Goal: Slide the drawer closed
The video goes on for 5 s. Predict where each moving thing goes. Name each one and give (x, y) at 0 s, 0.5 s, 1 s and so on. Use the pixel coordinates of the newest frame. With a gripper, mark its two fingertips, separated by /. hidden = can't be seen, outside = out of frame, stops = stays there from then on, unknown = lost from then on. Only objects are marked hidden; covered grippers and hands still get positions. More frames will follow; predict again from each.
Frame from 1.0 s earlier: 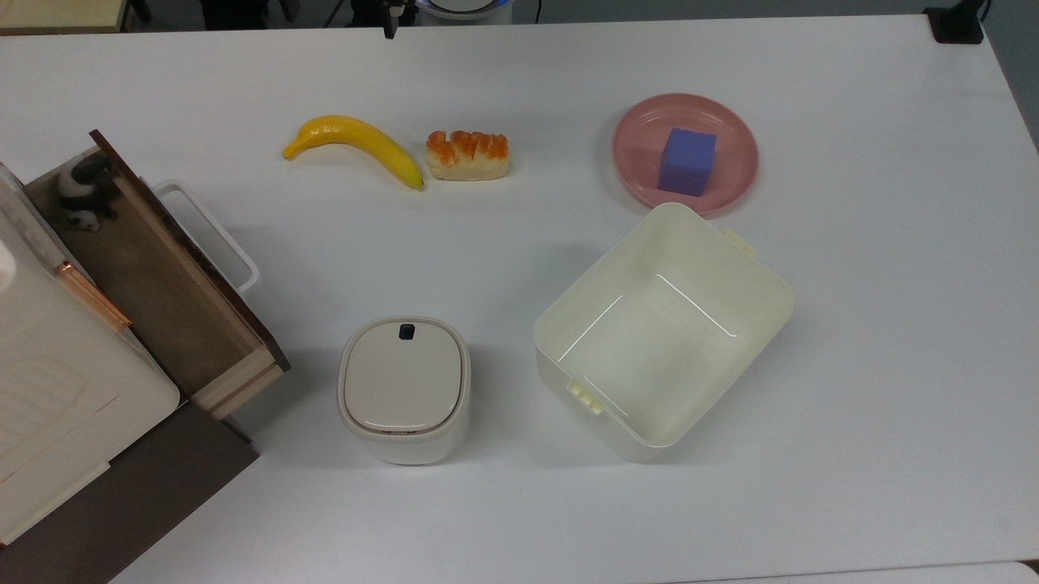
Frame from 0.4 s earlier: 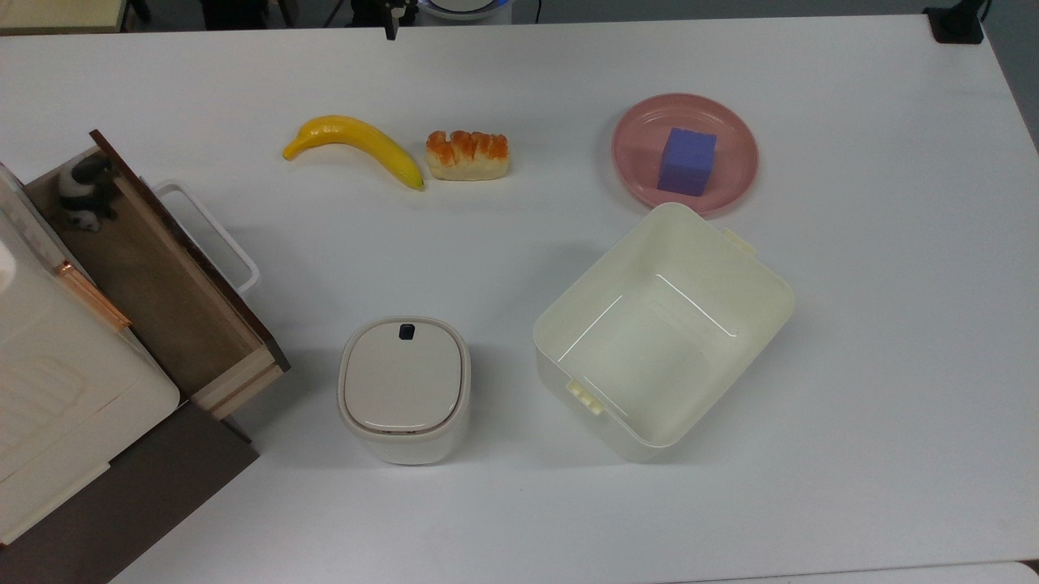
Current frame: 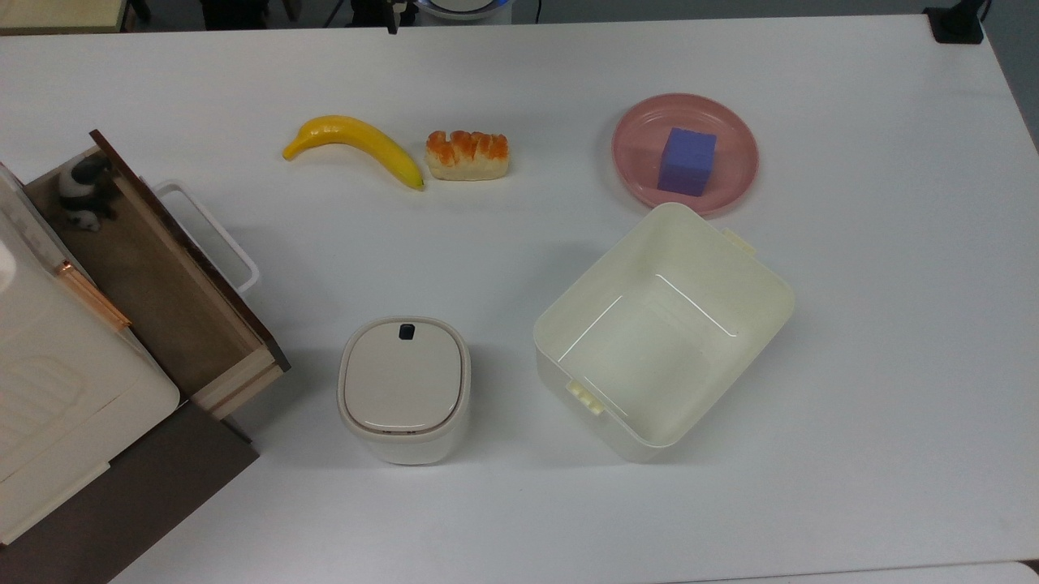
wooden drawer with white handle: (143, 286) (143, 286) (143, 286) (143, 286) (143, 286) (143, 286) (143, 286) (138, 289) (120, 299) (97, 314) (81, 325)
gripper: (301, 18)/(391, 30) (303, 12)/(392, 24) outside/(398, 6) (297, 5)/(376, 19) (302, 66)/(323, 72) (285, 120)/(286, 120) (268, 193)/(269, 193) (228, 220)/(229, 221) (207, 239)/(207, 239) (186, 260)/(186, 260) (161, 265)/(161, 266)

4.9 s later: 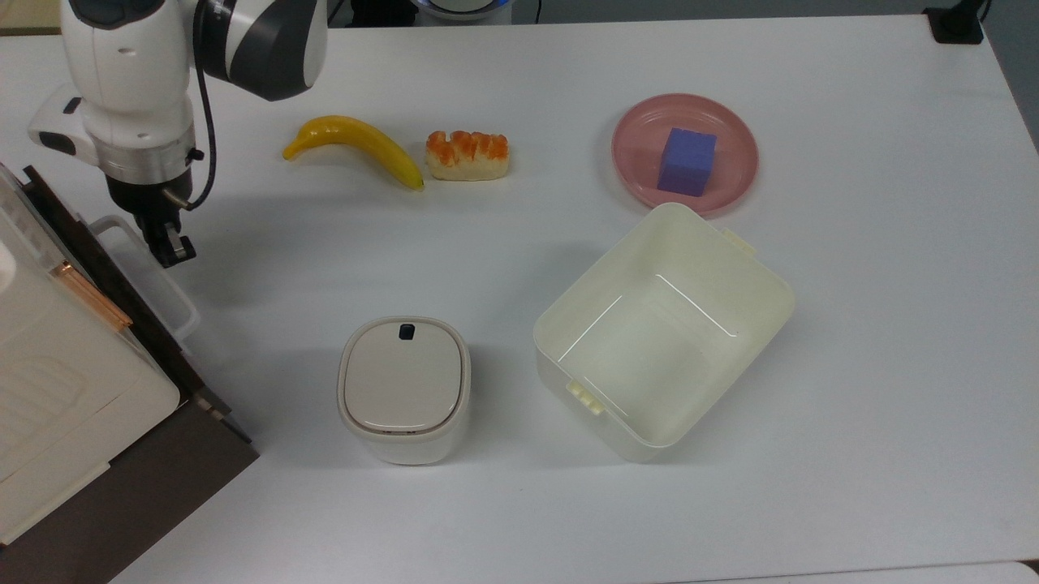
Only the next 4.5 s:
gripper: (166, 264)/(166, 265) (150, 271)/(150, 271) (141, 244)/(141, 245) (249, 143)/(250, 143) (352, 64)/(352, 64) (389, 48)/(390, 48) (388, 70)/(389, 70) (363, 70)/(407, 76) (334, 60)/(425, 74) (299, 52)/(392, 64)

